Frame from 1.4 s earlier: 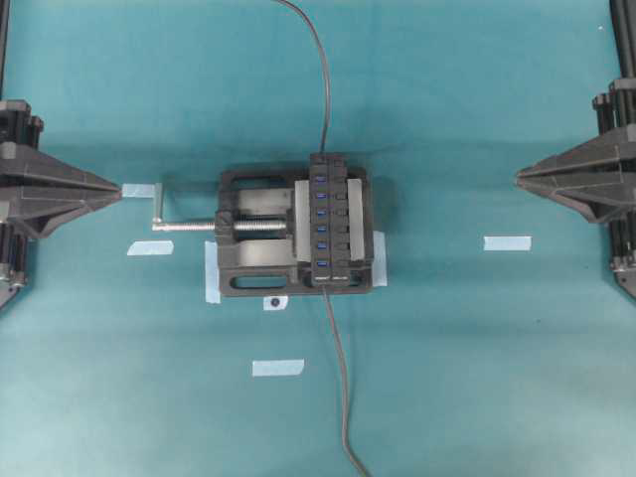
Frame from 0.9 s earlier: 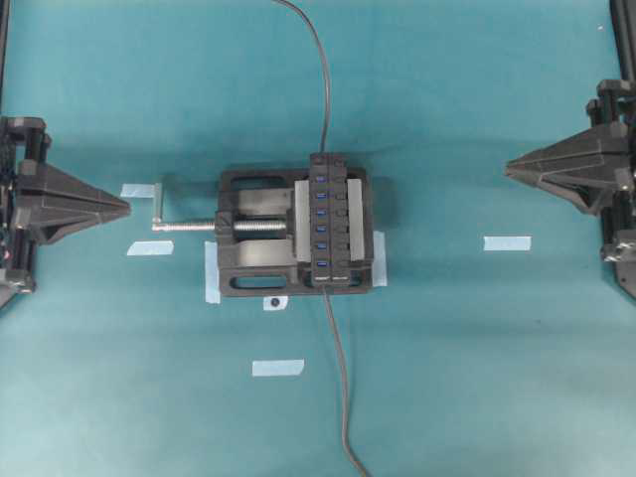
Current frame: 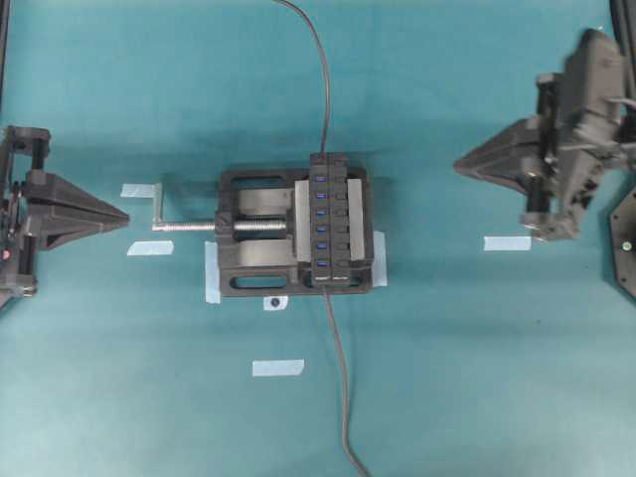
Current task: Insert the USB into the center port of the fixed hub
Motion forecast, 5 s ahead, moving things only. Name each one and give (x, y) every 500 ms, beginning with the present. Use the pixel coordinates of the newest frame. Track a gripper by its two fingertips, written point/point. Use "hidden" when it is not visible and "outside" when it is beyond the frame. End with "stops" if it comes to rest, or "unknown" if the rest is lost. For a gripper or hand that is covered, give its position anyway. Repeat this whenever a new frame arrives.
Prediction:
right gripper: (454, 163)/(454, 168) (425, 159)/(425, 164) (395, 156)/(395, 160) (366, 152)/(366, 156) (347, 154)/(347, 158) (331, 155)/(331, 159) (327, 157)/(327, 161) (326, 152)/(325, 166) (324, 136)/(318, 183) (317, 143)/(315, 182) (317, 151)/(316, 173)

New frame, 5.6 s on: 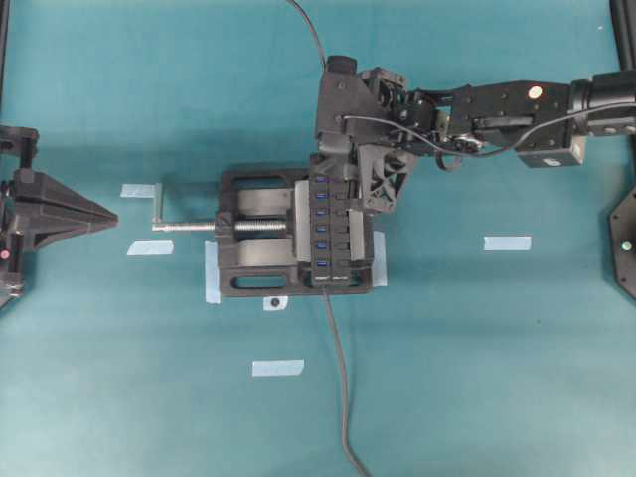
black USB plug with cable: (320, 161) (320, 160) (319, 159) (318, 154) (319, 153) (319, 159) (319, 168) (319, 177) (319, 186) (319, 196) (320, 203)
right gripper: (316, 158)/(316, 169) (315, 158)/(315, 167) (313, 157)/(313, 165) (312, 152)/(312, 160) (313, 151)/(313, 159) (313, 157)/(313, 165) (313, 167)/(313, 175) (313, 176)/(313, 184) (313, 186)/(313, 194) (315, 196)/(315, 204) (316, 203)/(316, 211)

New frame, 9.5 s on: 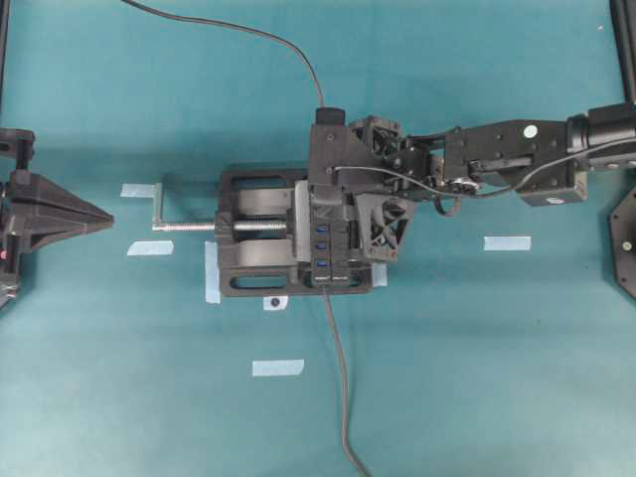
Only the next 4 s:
right gripper: (316, 210)/(316, 218) (316, 209)/(316, 218) (315, 209)/(315, 218) (315, 205)/(316, 223) (315, 200)/(318, 229) (316, 195)/(318, 230) (322, 189)/(322, 225) (330, 182)/(329, 219) (339, 177)/(335, 214)

